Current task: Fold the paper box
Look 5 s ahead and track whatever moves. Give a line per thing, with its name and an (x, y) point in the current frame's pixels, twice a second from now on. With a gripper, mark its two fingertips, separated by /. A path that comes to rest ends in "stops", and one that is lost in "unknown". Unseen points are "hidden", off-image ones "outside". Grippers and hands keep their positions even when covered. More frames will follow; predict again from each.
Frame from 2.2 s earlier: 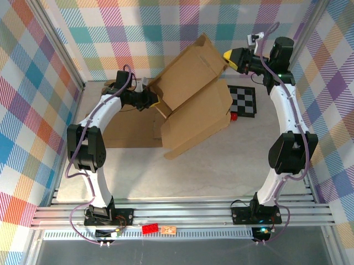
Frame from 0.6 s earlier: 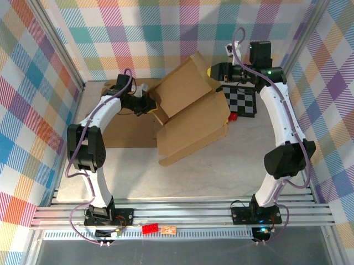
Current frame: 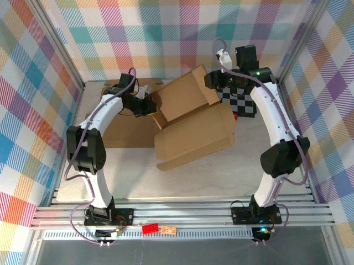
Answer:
brown cardboard box with lid: (191, 118) (194, 121) (195, 123) (191, 130) (186, 138) (181, 145) (180, 144) (181, 145) (181, 145) (181, 143) (178, 136)
robot's left gripper: (157, 112)/(157, 112) (156, 114)/(157, 114) (157, 114)/(158, 114) (158, 112)/(158, 112) (156, 120)/(156, 120) (153, 128)/(156, 128) (156, 128)/(157, 128) (158, 128)/(158, 128) (157, 128)/(159, 128) (156, 129)/(160, 129) (156, 110)/(165, 108)
robot's right gripper: (204, 81)/(210, 79) (207, 87)/(211, 85) (212, 88)/(214, 87) (216, 88)/(216, 88) (213, 104)/(214, 104) (211, 119)/(212, 119) (211, 120)/(212, 120) (212, 121)/(213, 121) (212, 122)/(213, 122) (213, 124)/(213, 124) (216, 131)/(216, 131)

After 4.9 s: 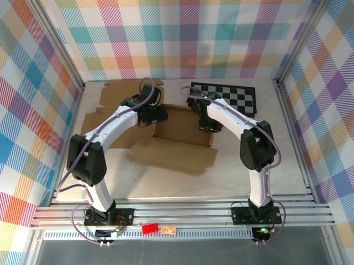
brown cardboard box with lid: (178, 138) (176, 129) (178, 123) (179, 129) (179, 138) (177, 140) (181, 141) (184, 140) (184, 140) (179, 134) (188, 133)
robot's left gripper: (155, 119)/(164, 117) (148, 106)/(157, 103) (118, 126)/(125, 123) (140, 142)/(146, 139) (149, 143)/(154, 140) (152, 143)/(155, 140) (156, 132)/(160, 129) (158, 132)/(163, 129) (157, 131)/(162, 128) (146, 126)/(154, 122) (129, 129)/(138, 126)
robot's right gripper: (215, 130)/(216, 130) (215, 136)/(216, 136) (209, 146)/(209, 147) (196, 162)/(196, 162) (193, 166)/(194, 167) (190, 151)/(196, 165) (173, 121)/(187, 125) (160, 122)/(171, 122) (164, 121)/(167, 122) (170, 112)/(171, 112) (186, 103)/(186, 104)

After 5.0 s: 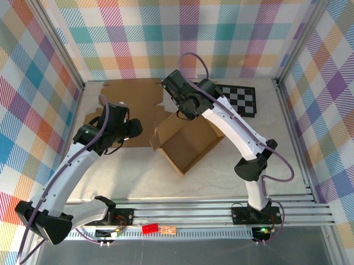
brown cardboard box with lid: (188, 133) (188, 136) (192, 137) (192, 136) (193, 132) (194, 132) stops
robot's left gripper: (129, 130)/(138, 127) (129, 132)/(139, 130) (133, 136)/(143, 134) (137, 134)/(150, 134) (136, 122)/(149, 124) (147, 114)/(158, 116) (152, 116)/(162, 119) (159, 119)/(165, 121) (163, 116)/(166, 118) (161, 114)/(163, 115) (165, 110)/(165, 110)
robot's right gripper: (186, 103)/(186, 104) (199, 106)/(199, 106) (201, 108)/(201, 108) (203, 98)/(209, 111) (224, 88)/(239, 94) (226, 105)/(238, 105) (226, 112)/(236, 111) (228, 111)/(233, 111) (228, 111)/(230, 111) (226, 112)/(227, 112) (226, 115)/(227, 115)

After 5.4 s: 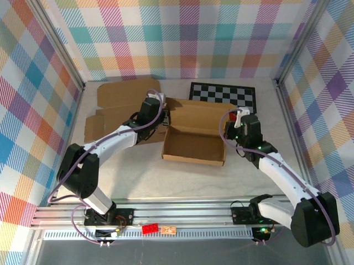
brown cardboard box with lid: (196, 131) (196, 139) (196, 146) (196, 149) (194, 152) stops
robot's left gripper: (167, 112)/(167, 112) (168, 121)/(169, 121) (168, 128)/(169, 128) (168, 129)/(168, 129) (168, 128)/(168, 128) (169, 127)/(169, 127) (170, 127)/(170, 127) (170, 127)/(170, 127) (167, 138)/(170, 138) (160, 151)/(166, 151) (149, 148)/(157, 146)
robot's right gripper: (227, 123)/(227, 123) (229, 134)/(229, 134) (226, 143)/(230, 144) (219, 139)/(230, 144) (230, 124)/(243, 131) (231, 136)/(241, 149) (221, 140)/(227, 152) (221, 140)/(225, 148) (221, 145)/(226, 152) (221, 154)/(228, 160) (223, 154)/(230, 160)

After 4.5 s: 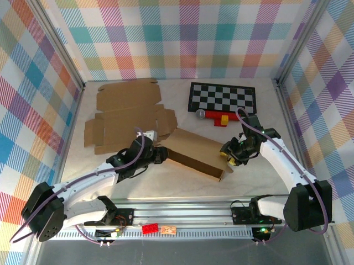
robot's left gripper: (160, 151)/(166, 151) (149, 147)/(157, 146) (160, 134)/(172, 134) (160, 148)/(170, 148) (163, 151)/(169, 151) (163, 156)/(167, 155) (166, 157)/(166, 157) (167, 157)/(167, 157) (163, 156)/(163, 156) stops
robot's right gripper: (221, 154)/(228, 160) (223, 154)/(230, 160) (223, 155)/(233, 162) (223, 158)/(232, 165) (222, 160)/(229, 165) (220, 158)/(229, 163) (223, 152)/(234, 160) (218, 148)/(231, 157) (214, 147)/(227, 156) (211, 142)/(219, 152) (209, 144)/(214, 152)

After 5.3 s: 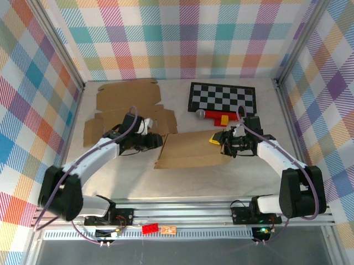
brown cardboard box with lid: (194, 150) (196, 150) (198, 149) (199, 147) (200, 147) stops
robot's left gripper: (157, 145)/(163, 144) (165, 131)/(170, 136) (161, 136)/(168, 149) (168, 130)/(171, 151) (177, 136)/(178, 155) (179, 136)/(180, 151) (180, 136)/(181, 150) stops
robot's right gripper: (210, 142)/(214, 150) (211, 147)/(213, 158) (215, 147)/(216, 157) (216, 146)/(218, 155) (217, 146)/(218, 156) (225, 140)/(227, 154) (251, 124)/(258, 133) (240, 132)/(251, 131) (235, 133)/(243, 129) (236, 133)/(239, 131) (235, 133)/(237, 132)

